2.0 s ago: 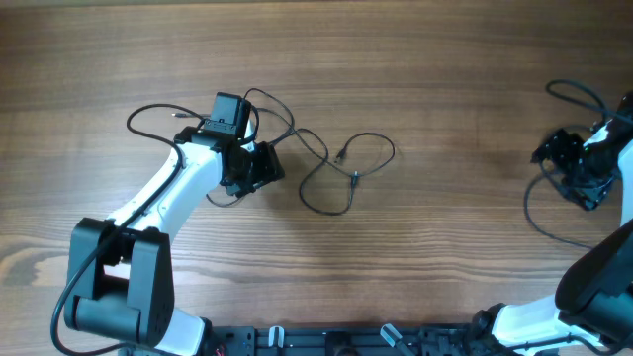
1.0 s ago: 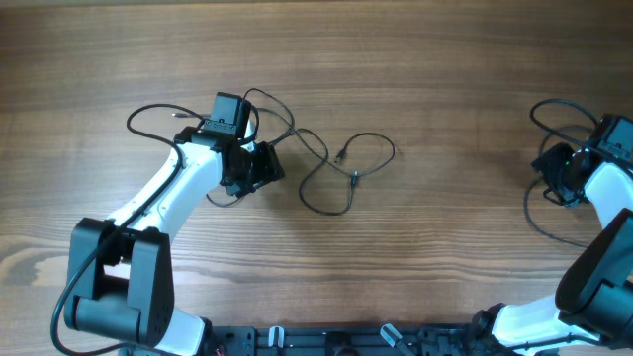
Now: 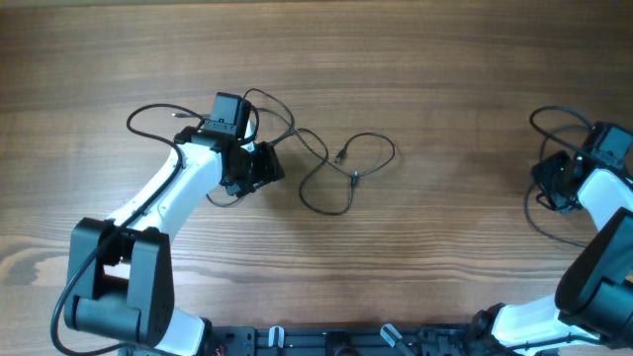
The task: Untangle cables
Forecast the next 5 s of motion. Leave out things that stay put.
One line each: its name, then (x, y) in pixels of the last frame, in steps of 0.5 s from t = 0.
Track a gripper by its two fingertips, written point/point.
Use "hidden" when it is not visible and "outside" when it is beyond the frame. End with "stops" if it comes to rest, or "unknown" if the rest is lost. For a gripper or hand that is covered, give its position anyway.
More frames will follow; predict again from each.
thick black USB cable: (579, 196) (579, 196) (578, 192) (592, 173) (594, 173) (591, 178) stops
long black USB cable: (295, 148) (295, 148) (295, 148) (295, 148) (295, 148) (295, 148) (295, 148) (295, 148) (293, 146) (326, 122) (341, 127)
thin black USB cable: (295, 150) (295, 150) (295, 150) (295, 150) (295, 150) (295, 150) (295, 150) (295, 150) (295, 150) (303, 150) (308, 150)
robot's left gripper: (262, 184)/(283, 174) (262, 184)/(283, 174) (261, 186)/(283, 176) (261, 187)/(283, 177) (261, 188)/(282, 178) (261, 187)/(282, 178) (216, 182)/(239, 167) (216, 182)/(240, 166) (216, 183)/(239, 167) (218, 182)/(243, 167) (243, 157)/(271, 140)
robot's right gripper: (540, 174)/(550, 189) (540, 158)/(554, 172) (535, 174)/(537, 175) (625, 59)/(625, 59) outside (598, 90)/(616, 116) (416, 128)/(450, 134) (369, 158)/(398, 166) (373, 154)/(373, 154) (444, 48)/(444, 49) (453, 104)/(454, 104)

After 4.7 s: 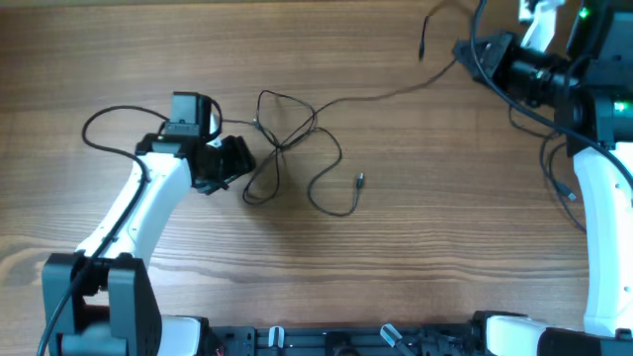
long black USB cable: (343, 110) (340, 139) (341, 144) (359, 151) (381, 169) (356, 181) (356, 182) (353, 184) (351, 185) (424, 115) (534, 89)
thin black USB cable: (308, 150) (308, 150) (307, 153) (293, 166) (270, 182) (284, 182) (284, 182) (284, 182) (284, 182) (291, 174) (266, 179)
robot's left gripper: (230, 176)/(256, 162) (251, 145)/(278, 128) (265, 125)/(271, 121) (203, 162)/(203, 162) (215, 166)/(215, 166) (240, 170)/(240, 170) (240, 172)/(240, 172) (239, 176)/(239, 175) (239, 176)/(239, 176) (225, 183)/(225, 183) (189, 194)/(189, 194)
robot's right gripper: (453, 54)/(453, 54) (456, 116)/(456, 116) (452, 117)/(453, 117) (563, 127)/(563, 127) (489, 118)/(490, 118) (402, 133)/(421, 131) (361, 129)/(385, 114) (354, 143)/(376, 127) (373, 134)/(374, 133) outside outside

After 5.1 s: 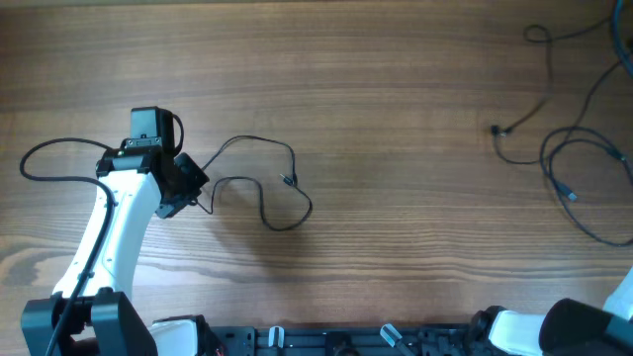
long black USB cable: (559, 87) (574, 133) (576, 155) (575, 157) (575, 157) (576, 157) (582, 145) (590, 125) (587, 138) stops
thin black USB cable: (258, 181) (259, 181) (260, 180) (260, 180) (260, 180) (260, 180) (260, 180) (260, 180) (260, 180) (310, 176) (356, 174)
robot's left gripper: (190, 193)/(190, 193) (198, 187)/(198, 187) (200, 187)/(200, 187) (200, 187)/(200, 187) (200, 188)/(200, 188) (200, 188)/(200, 188) (200, 189)/(200, 189) (200, 191)/(200, 191) (200, 192)/(200, 192) (244, 136)/(244, 136) (301, 164)/(332, 166)
robot's right gripper: outside outside (607, 122)/outside (540, 138)/(573, 177) (518, 166)/(538, 193) (525, 181)/(528, 184) (501, 166)/(501, 166) (622, 99)/(622, 100) outside (569, 97)/(589, 135) (431, 103)/(471, 117)

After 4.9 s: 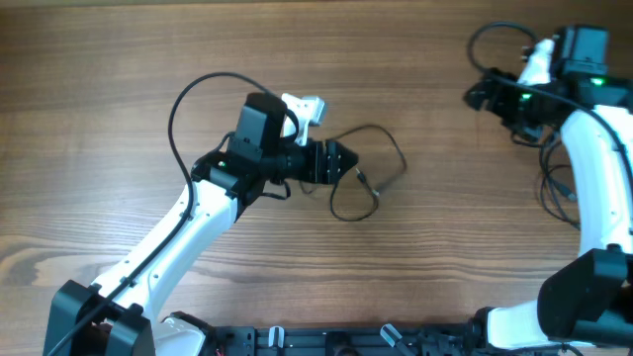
thin black USB cable: (356, 173) (355, 175) (388, 126) (434, 57) (490, 65) (556, 141) (566, 159) stops
robot's left gripper: (327, 154)/(355, 159) (229, 165)/(259, 157) (186, 181)/(218, 159) (186, 186)/(219, 164) (188, 186)/(220, 164) (191, 187)/(222, 165) (191, 188)/(222, 166) (232, 146)/(263, 132) (212, 190)/(248, 178) (206, 200)/(239, 188) (194, 205)/(244, 197)
robot's right gripper: (463, 97)/(500, 119) (361, 129)/(402, 131) (291, 185)/(317, 181) (379, 89)/(380, 89) outside (614, 83)/(615, 83) (619, 86)/outside (529, 71)/(572, 100) (429, 95)/(480, 99) (433, 128)/(485, 130) (465, 170)/(525, 172)

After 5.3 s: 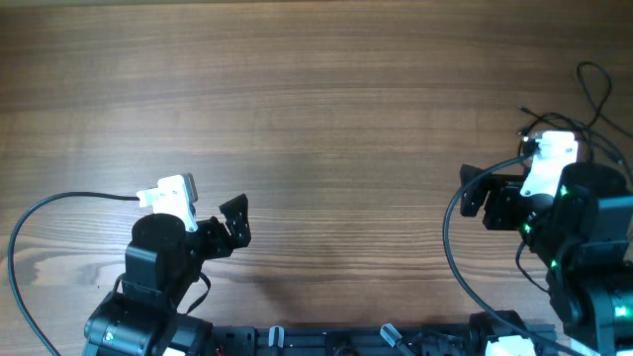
robot's left gripper: (194, 205)/(244, 198) (194, 206)/(244, 198) (194, 206)/(244, 198) (194, 206)/(244, 198) (194, 206)/(244, 198) (194, 206)/(244, 198) (194, 206)/(244, 198) (194, 206)/(244, 198) (163, 212)/(209, 196) (158, 185)/(204, 178) (170, 188)/(222, 188)
robot's right gripper: (463, 168)/(523, 171) (460, 171)/(518, 174) (465, 179)/(522, 179) (459, 176)/(513, 171) (437, 188)/(491, 177) stops

